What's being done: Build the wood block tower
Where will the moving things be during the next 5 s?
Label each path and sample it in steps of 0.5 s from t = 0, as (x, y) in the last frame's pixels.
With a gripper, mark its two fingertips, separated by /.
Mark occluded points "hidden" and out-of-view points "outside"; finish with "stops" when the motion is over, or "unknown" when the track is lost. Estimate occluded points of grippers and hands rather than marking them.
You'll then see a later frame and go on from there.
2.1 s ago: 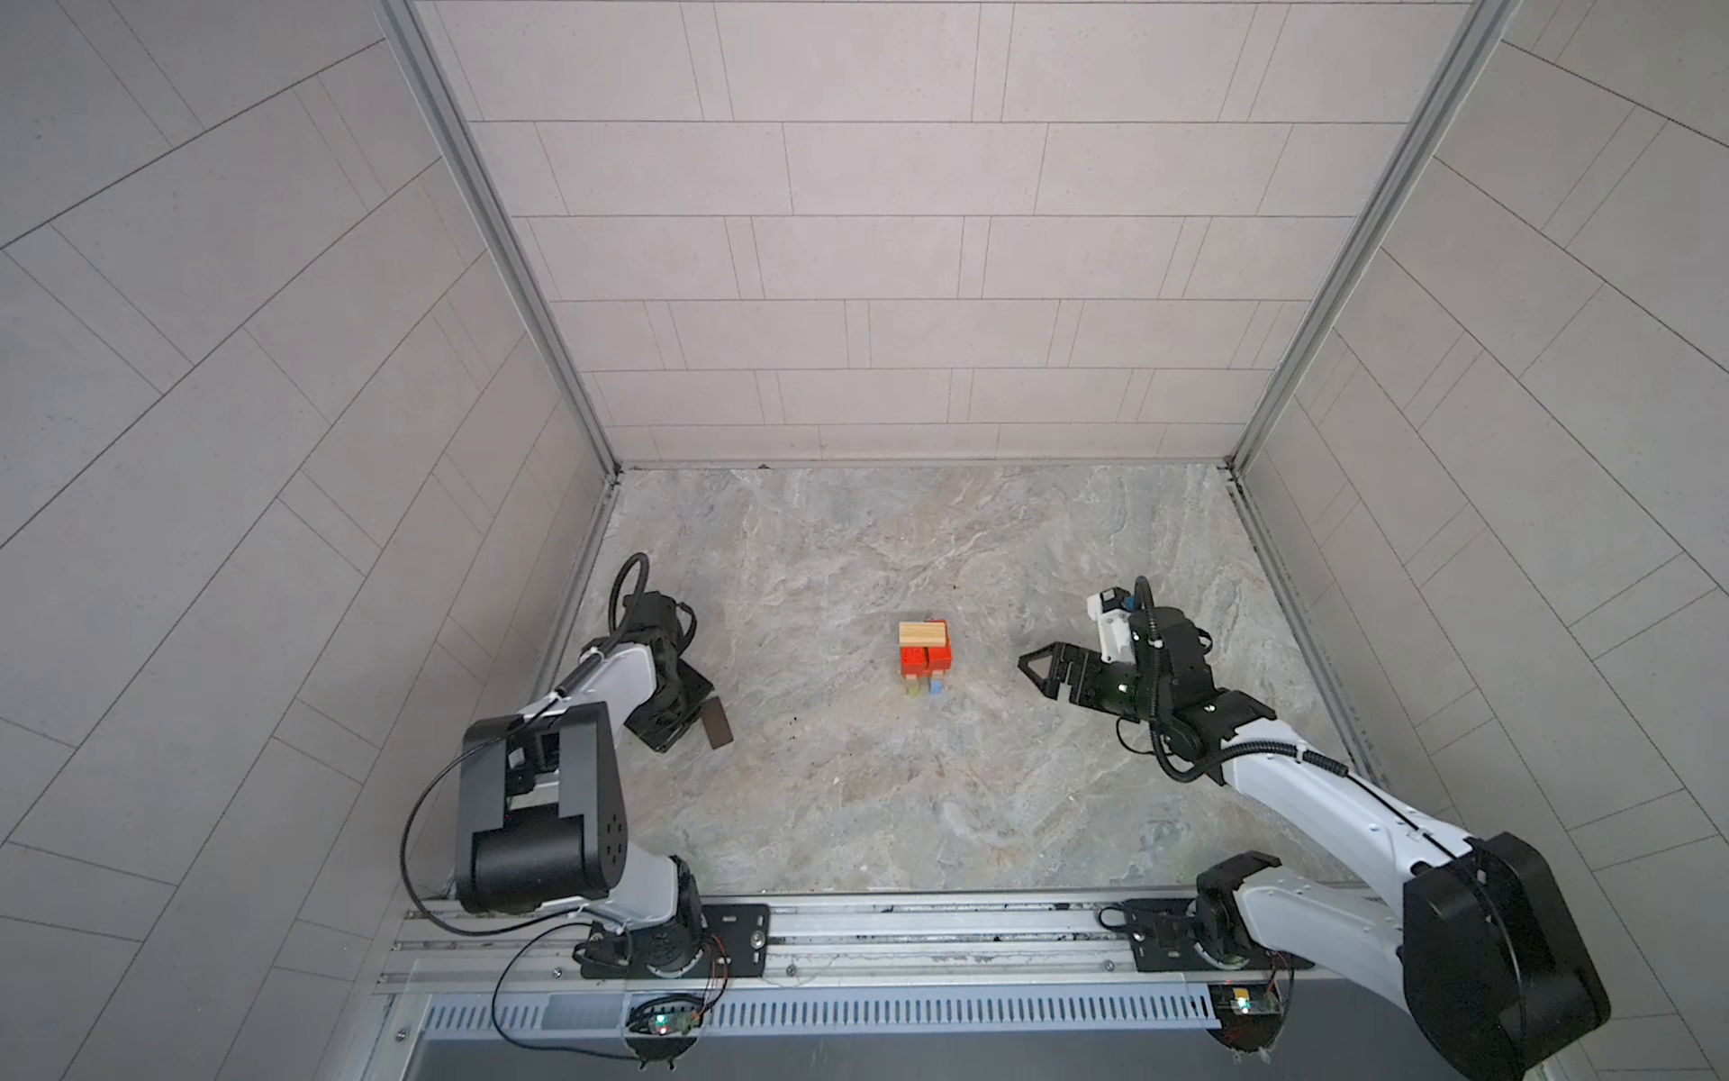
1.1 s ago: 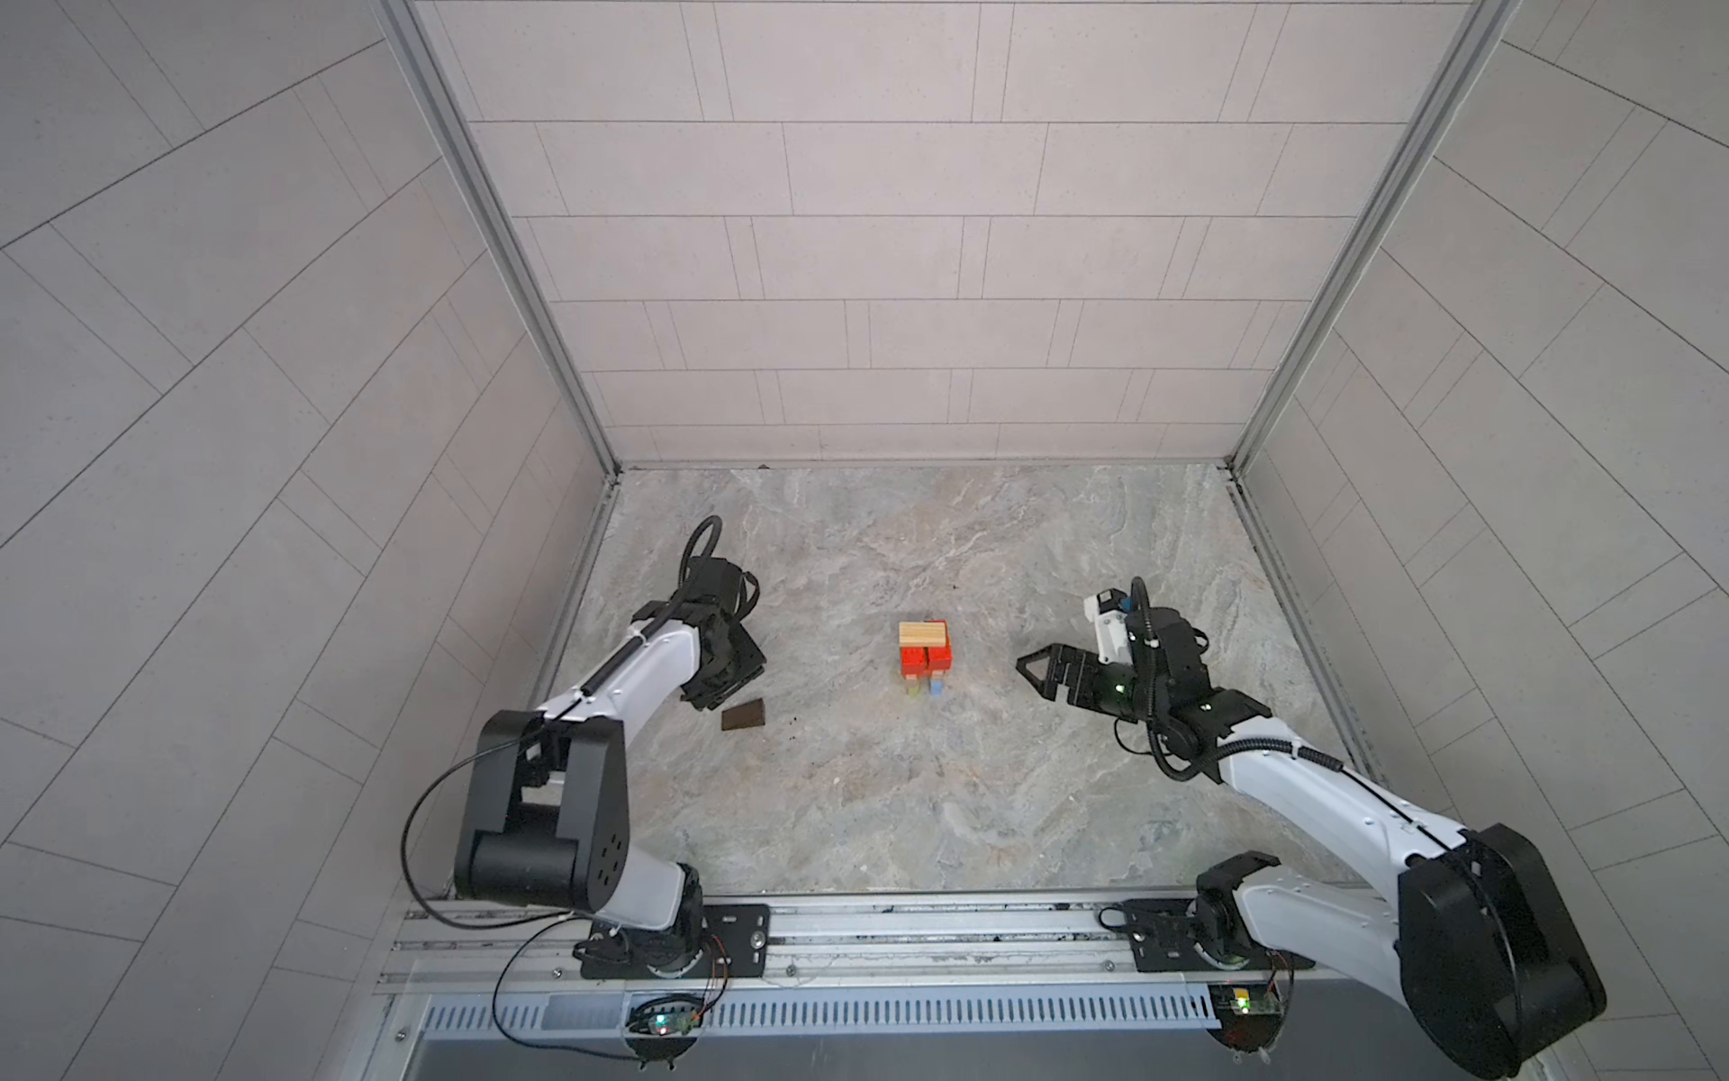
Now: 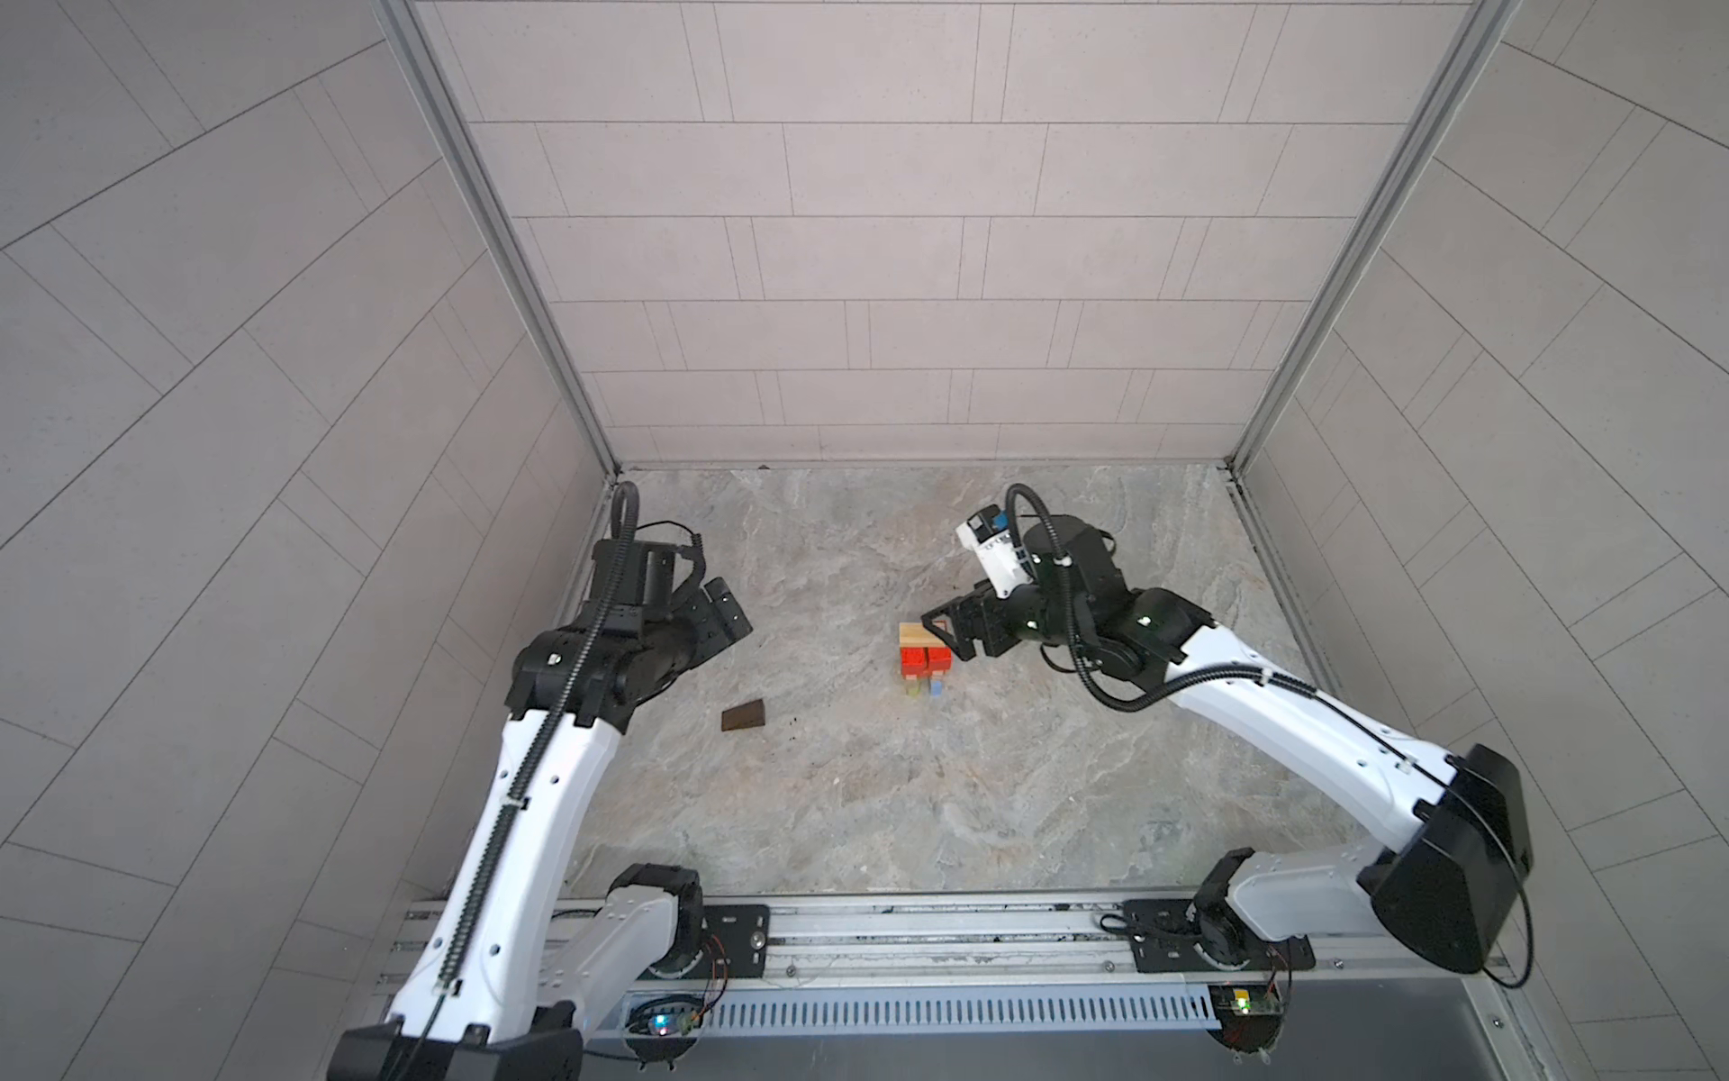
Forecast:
dark brown wooden block: (743, 713) (743, 713) (743, 713) (743, 713) (742, 710) (759, 698) (793, 633) (909, 613) (936, 626) stops
left gripper: (751, 632)/(724, 584) (733, 605)/(698, 573) (718, 592)/(682, 569) (718, 592)/(681, 570) (720, 591)/(682, 570) (714, 584)/(670, 568) (725, 588)/(678, 573) (792, 619)/(763, 592) (812, 639)/(788, 611) stops
right gripper: (921, 622)/(924, 613) (816, 677)/(825, 665) (757, 708)/(768, 693) (748, 719)/(756, 700) (750, 721)/(753, 697) (762, 710)/(769, 688) (798, 649)/(812, 622) (912, 629)/(928, 607) (937, 640)/(951, 618) stops

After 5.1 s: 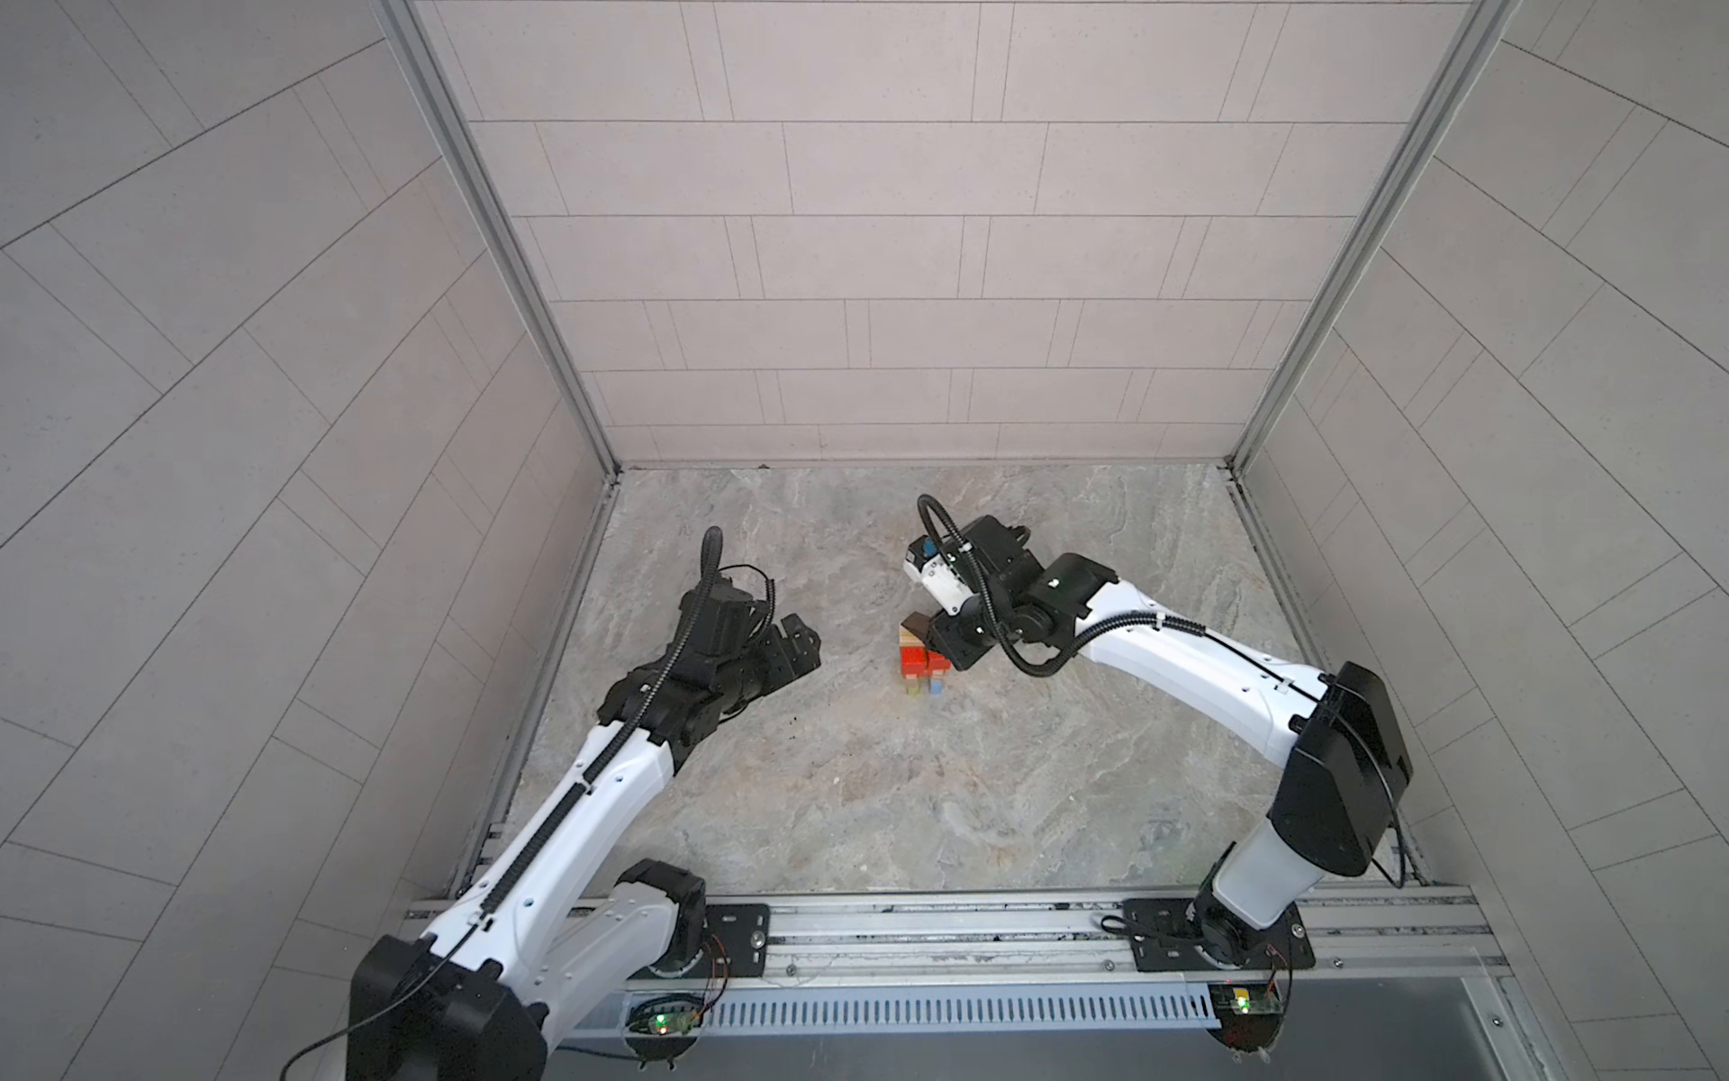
left gripper: (819, 643)/(797, 616) (819, 643)/(797, 616) (817, 638)/(795, 611) (814, 624)/(791, 597) (790, 609)/(760, 593) (764, 627)/(716, 622) (754, 641)/(694, 636) (749, 604)/(696, 600) (766, 614)/(716, 609) stops
right gripper: (927, 640)/(940, 619) (924, 643)/(937, 622) (926, 639)/(941, 615) (932, 623)/(950, 598) (1029, 611)/(1054, 602) (1122, 628)/(1163, 632) (1153, 630)/(1210, 636) (1156, 610)/(1214, 615) (1148, 616)/(1217, 630) (1133, 604)/(1197, 612) (1123, 597)/(1183, 600)

